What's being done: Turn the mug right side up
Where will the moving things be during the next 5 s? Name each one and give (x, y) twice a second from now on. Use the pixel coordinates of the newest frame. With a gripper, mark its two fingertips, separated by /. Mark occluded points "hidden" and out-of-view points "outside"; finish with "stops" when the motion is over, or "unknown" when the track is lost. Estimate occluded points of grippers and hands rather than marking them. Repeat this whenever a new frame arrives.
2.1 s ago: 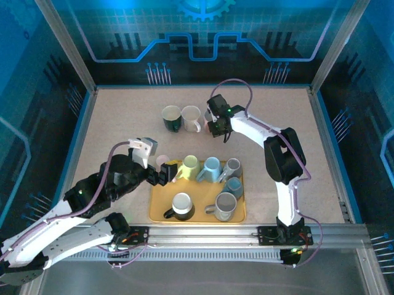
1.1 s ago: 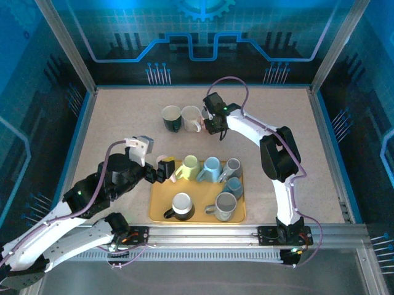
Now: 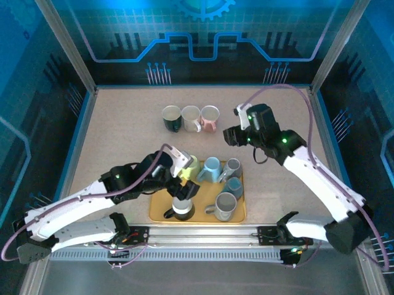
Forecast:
black mug with white base: (182, 206) (182, 206) (182, 206) (182, 206) (183, 193) (184, 176) (185, 158) (179, 154) (181, 153) (184, 152) (193, 144)
robot's left gripper: (181, 168)/(198, 184) (178, 186)/(192, 205) (175, 190)/(189, 210) (176, 198)/(188, 216) (178, 196)/(188, 211) (181, 167)/(194, 182) (184, 152)/(192, 162) (177, 152)/(183, 164) (173, 148)/(179, 160) (182, 149)/(188, 158) (174, 145)/(186, 158)
robot's right gripper: (227, 132)/(241, 127) (230, 152)/(245, 145) (230, 156)/(246, 148) (231, 155)/(246, 147) (231, 154)/(247, 146) (232, 151)/(247, 143) (208, 153)/(214, 147) (205, 159)/(206, 149) (204, 168)/(203, 157) (194, 166)/(193, 163) (202, 161)/(202, 160)

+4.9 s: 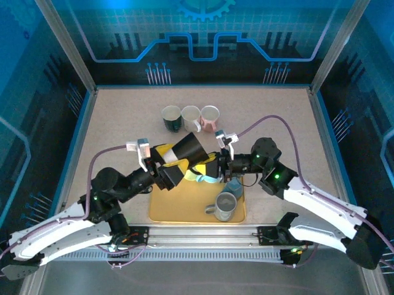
black mug with white base: (187, 152) (221, 114) (235, 120) (230, 120) stops
robot's left gripper: (178, 147)/(188, 160) (171, 142)/(192, 156) (170, 149)/(190, 166) (171, 149)/(190, 167) (173, 150)/(192, 168) (175, 151)/(194, 169) (192, 162)/(208, 183) (212, 185)/(222, 208) (218, 194)/(229, 214) (218, 195)/(229, 215) (219, 196)/(227, 212)
robot's right gripper: (197, 165)/(197, 164) (230, 127)/(233, 126) (241, 130)/(243, 129) (235, 129)/(237, 128) (234, 129)/(236, 128) (231, 129)/(238, 127) (236, 117)/(249, 114) (242, 138)/(259, 133) (245, 148)/(264, 141) (245, 151)/(263, 144) (243, 152)/(260, 145)

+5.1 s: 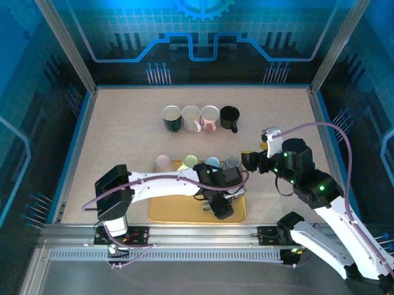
large grey mug: (220, 204) (216, 178) (208, 162) (200, 146) (200, 145) (208, 149) (225, 139) (245, 127) (259, 119) (254, 125) (249, 125)
robot's left gripper: (217, 196)/(225, 213) (207, 172)/(217, 188) (194, 154)/(201, 158) (191, 143)/(192, 148) (195, 145)/(195, 149) (179, 153)/(184, 159) (164, 151)/(183, 159) (167, 151)/(186, 163) (172, 152)/(189, 166) stops
robot's right gripper: (243, 152)/(260, 145) (241, 153)/(256, 147) (224, 154)/(233, 148) (215, 157)/(218, 151) (208, 157)/(208, 155) (216, 162)/(217, 160) (233, 148)/(236, 147) (260, 128)/(262, 128) (267, 129)/(270, 129) (259, 137)/(261, 137) (250, 130)/(252, 130)

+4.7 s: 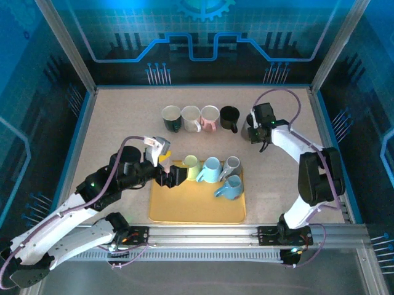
large grey mug: (252, 127) (247, 123) stops
robot's left gripper: (172, 153)/(189, 166) (172, 153)/(189, 166) (172, 153)/(189, 166) (172, 154)/(190, 165) (160, 163)/(181, 166) (149, 178)/(171, 178) (153, 179)/(176, 182) (149, 169)/(172, 163) (152, 169)/(171, 156) (157, 174)/(172, 163) (157, 172)/(170, 162)
robot's right gripper: (256, 135)/(258, 134) (250, 130)/(252, 129) (247, 129)/(255, 127) (240, 128)/(252, 124) (219, 148)/(230, 141) (216, 169)/(224, 161) (220, 174)/(227, 165) (220, 174)/(228, 166) (220, 176)/(228, 169) stops

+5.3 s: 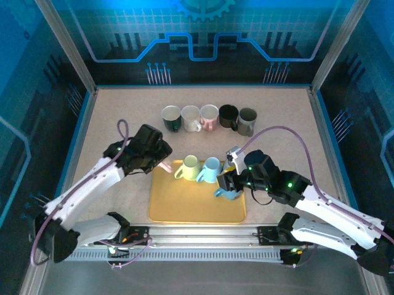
pale pink faceted mug: (158, 158) (169, 150) (172, 142) (173, 141) (174, 141) (174, 142) (175, 143) (169, 143) (164, 143) (159, 143) (161, 141)
robot's left gripper: (154, 162)/(167, 151) (165, 154)/(173, 150) (171, 142)/(174, 143) (175, 144)/(176, 145) (175, 143)/(175, 145) (175, 144)/(175, 146) (174, 149)/(175, 151) (166, 153)/(172, 154) (130, 149)/(150, 145) (106, 153)/(130, 147) (104, 155)/(129, 148)
robot's right gripper: (218, 177)/(225, 172) (207, 177)/(212, 171) (200, 177)/(205, 167) (186, 164)/(189, 158) (180, 155)/(180, 155) (180, 156)/(181, 155) (183, 157)/(184, 156) (189, 158)/(190, 157) (176, 156)/(179, 154) (166, 154)/(169, 152) (163, 152)/(166, 151)

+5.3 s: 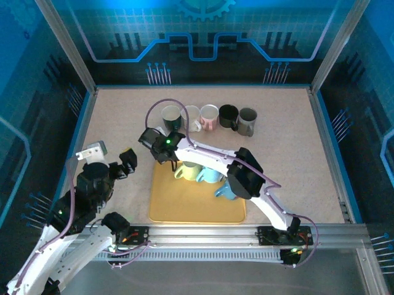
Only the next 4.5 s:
robot's left gripper: (105, 156)/(130, 149) (106, 155)/(131, 148) (106, 154)/(131, 148) (112, 153)/(137, 149) (163, 157)/(185, 167) (181, 154)/(196, 171) (184, 154)/(198, 168) (187, 158)/(197, 167) (179, 161)/(193, 171) (178, 162)/(190, 169)
robot's right gripper: (165, 152)/(167, 150) (166, 149)/(169, 148) (165, 150)/(170, 147) (164, 143)/(174, 138) (198, 147)/(209, 140) (222, 156)/(233, 147) (233, 162)/(243, 152) (232, 165)/(242, 155) (233, 166)/(243, 155) (232, 167)/(241, 158)

